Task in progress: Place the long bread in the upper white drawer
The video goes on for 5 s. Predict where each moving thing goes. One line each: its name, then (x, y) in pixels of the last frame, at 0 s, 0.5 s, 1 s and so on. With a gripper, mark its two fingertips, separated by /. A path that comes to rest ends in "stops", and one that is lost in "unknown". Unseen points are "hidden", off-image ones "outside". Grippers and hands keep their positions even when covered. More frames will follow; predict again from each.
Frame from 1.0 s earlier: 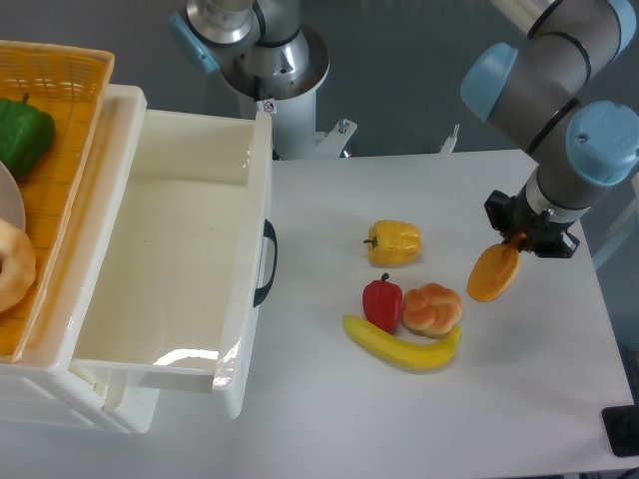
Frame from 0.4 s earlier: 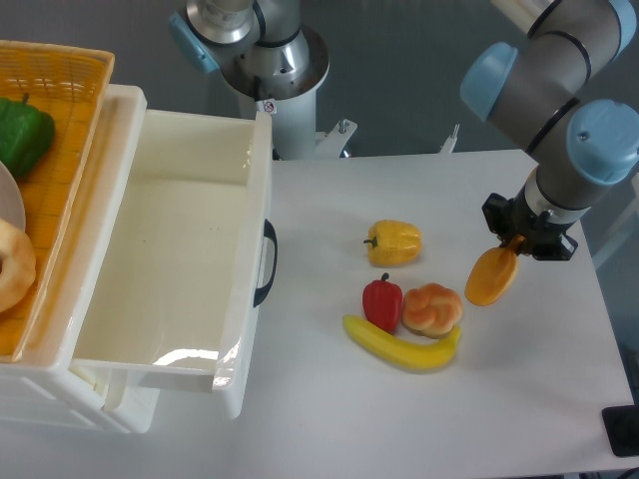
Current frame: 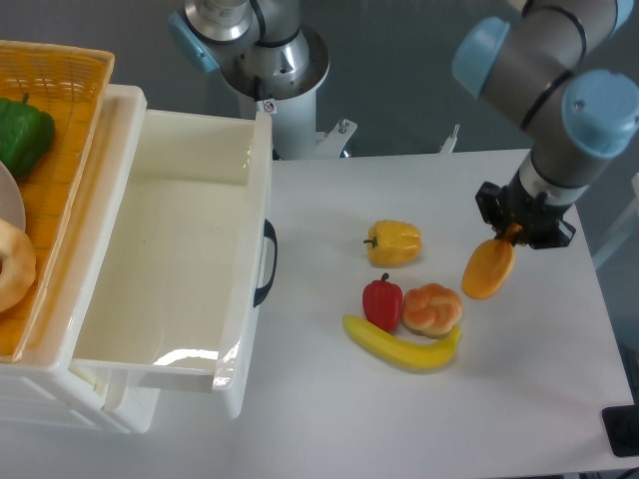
long orange bread: (508, 237) (477, 209) (426, 203) (345, 202) (266, 220) (221, 229) (200, 245) (207, 280) stops
gripper: (504, 244)/(504, 244) (470, 217)/(470, 217) (418, 209)/(418, 209) (335, 210)/(335, 210) (264, 233)/(264, 233) (193, 241)/(193, 241) (207, 254)/(174, 242) (225, 254)/(158, 230) (282, 240)/(215, 217) (431, 233)/(365, 213) (494, 256)/(440, 227)

